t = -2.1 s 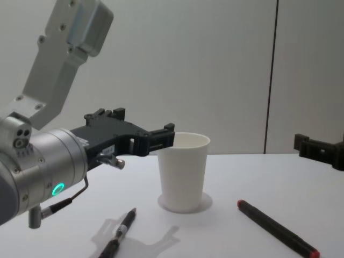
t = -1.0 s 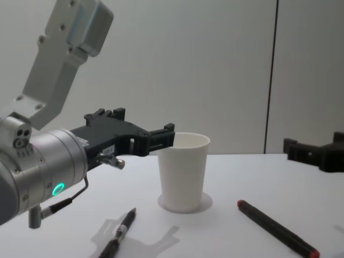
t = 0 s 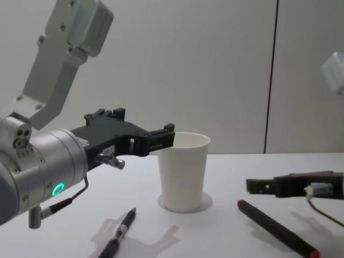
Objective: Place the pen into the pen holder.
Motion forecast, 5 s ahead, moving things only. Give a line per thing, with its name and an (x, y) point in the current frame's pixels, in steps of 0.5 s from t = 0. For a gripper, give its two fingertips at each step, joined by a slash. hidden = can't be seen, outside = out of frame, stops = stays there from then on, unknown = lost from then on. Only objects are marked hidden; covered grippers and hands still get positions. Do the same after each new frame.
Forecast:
black marker with red ends: (278, 230) (278, 230) (278, 230) (277, 231) (275, 233) (272, 236) (268, 216) (264, 190) (254, 163) (226, 128) (197, 94)
right gripper: (249, 186)/(293, 180) (231, 196)/(272, 190) (220, 205)/(260, 197) (219, 211)/(254, 203) (229, 212)/(252, 206) (239, 213)/(251, 209) (239, 193)/(249, 189) (236, 167)/(247, 163) (227, 140)/(239, 135) (198, 103)/(210, 97) (168, 66)/(181, 59)

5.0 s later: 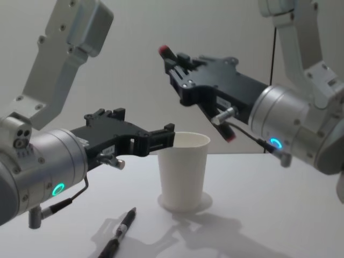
black marker with red ends: (197, 94) (191, 74) (186, 55) (184, 64) (175, 81) (173, 148) (177, 157) stops
right gripper: (168, 66)/(181, 59) (163, 47)/(176, 39) (157, 28)/(170, 19) (159, 36)/(171, 29) (153, 54)/(164, 48) (141, 64)/(158, 57) (128, 69)/(161, 55) (126, 66)/(167, 49) (140, 59)/(183, 43) (171, 54)/(218, 42) (205, 66)/(256, 56)

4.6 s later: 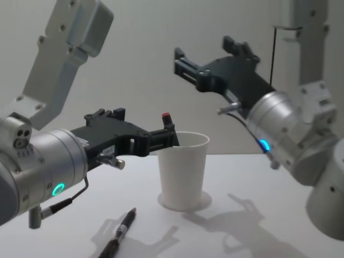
left gripper: (121, 113)/(171, 132) (121, 113)/(171, 132) (121, 113)/(171, 132) (121, 113)/(171, 132) (119, 116)/(168, 135) (105, 133)/(155, 151) (89, 155)/(140, 170) (80, 179)/(132, 193) (79, 202)/(135, 213) (89, 221)/(144, 232) (89, 235)/(143, 247)
right gripper: (178, 53)/(226, 42) (212, 69)/(263, 60) (246, 85)/(300, 77) (279, 101)/(337, 95) (283, 103)/(341, 97) stops

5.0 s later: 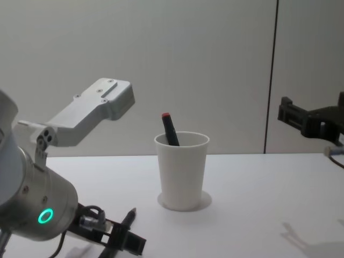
black ballpoint pen: (116, 239) (115, 240) (114, 240) (113, 236) (112, 210) (111, 159) (119, 110) (138, 66) (167, 46) (189, 53) (198, 59)
left gripper: (89, 235)/(143, 247) (97, 239)/(133, 248) (104, 244)/(124, 249) (109, 242)/(117, 246) (108, 217)/(116, 221) (105, 168)/(114, 171) (108, 119)/(119, 123) (122, 78)/(134, 82) (148, 61)/(161, 67) (167, 68)/(180, 75) (175, 75)/(187, 83)
right gripper: (284, 104)/(342, 98) (284, 104)/(342, 98) (284, 104)/(342, 98) (284, 104)/(342, 98) (284, 104)/(342, 98) (284, 104)/(342, 98) (284, 104)/(342, 98) (284, 104)/(342, 98) (265, 103)/(321, 96) (232, 92)/(286, 84) (203, 72)/(256, 67)

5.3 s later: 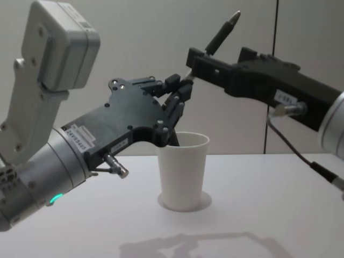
black ballpoint pen: (200, 63) (199, 67) (199, 70) (198, 70) (198, 70) (198, 70) (198, 70) (197, 69) (197, 69) (198, 67) (199, 66)
left gripper: (177, 80)/(189, 88) (177, 84)/(188, 92) (176, 86)/(187, 94) (175, 86)/(187, 94) (175, 86)/(187, 94) (175, 86)/(187, 94) (175, 86)/(187, 94) (175, 86)/(187, 94) (175, 86)/(187, 94) (174, 84)/(188, 95) (170, 81)/(194, 100)
right gripper: (191, 55)/(243, 54) (201, 40)/(253, 43) (210, 33)/(255, 38) (216, 39)/(244, 43) (211, 41)/(232, 46) (200, 43)/(221, 50) (190, 46)/(212, 53) (189, 52)/(202, 56) (190, 54)/(198, 56) (191, 51)/(200, 54) (192, 50)/(201, 53)

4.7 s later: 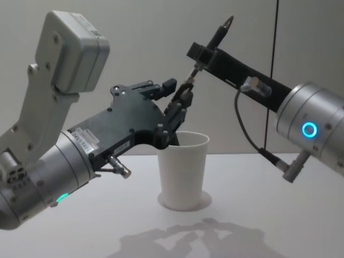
black ballpoint pen: (199, 66) (199, 66) (199, 66) (207, 67) (210, 75) (197, 125) hidden hidden hidden hidden hidden
left gripper: (174, 83)/(190, 96) (167, 79)/(197, 102) (161, 74)/(204, 107) stops
right gripper: (191, 50)/(200, 53) (192, 49)/(201, 53) (192, 49)/(202, 52) (198, 53)/(211, 55) (200, 63)/(215, 64) (187, 73)/(208, 69) (170, 78)/(208, 69) (169, 73)/(218, 62) (193, 57)/(246, 47) (239, 58)/(298, 48) (284, 63)/(343, 54)

